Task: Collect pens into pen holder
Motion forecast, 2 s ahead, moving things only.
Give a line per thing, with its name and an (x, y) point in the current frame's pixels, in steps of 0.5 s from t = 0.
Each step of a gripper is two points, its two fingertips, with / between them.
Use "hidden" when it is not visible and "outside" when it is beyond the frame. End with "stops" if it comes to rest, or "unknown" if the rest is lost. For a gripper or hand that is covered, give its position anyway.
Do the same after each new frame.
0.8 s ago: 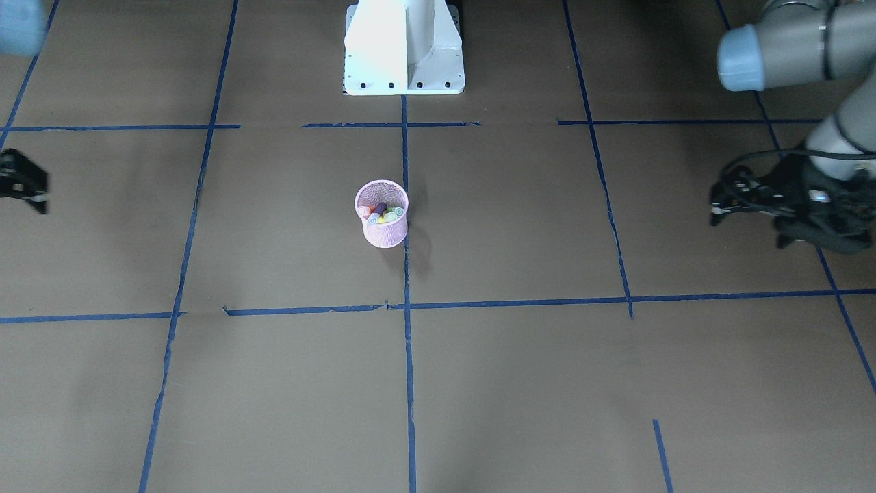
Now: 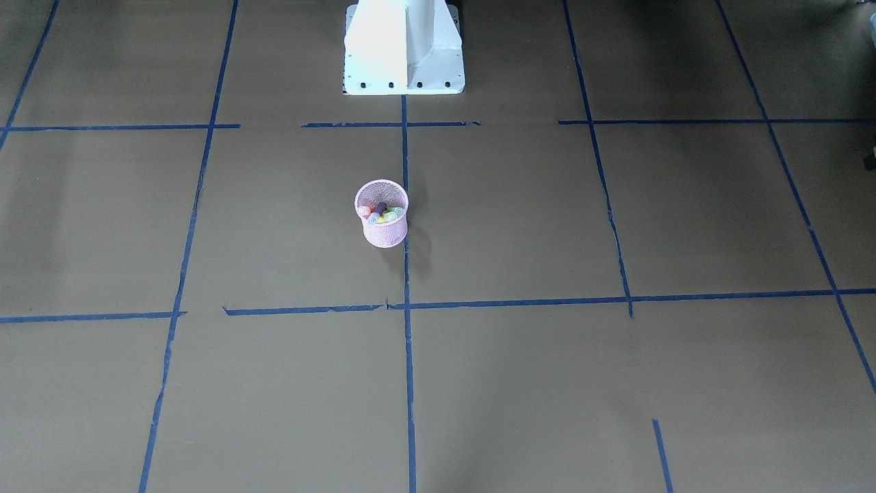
robot's left gripper: outside/(868, 169) outside/(866, 149) outside/(863, 137) stops

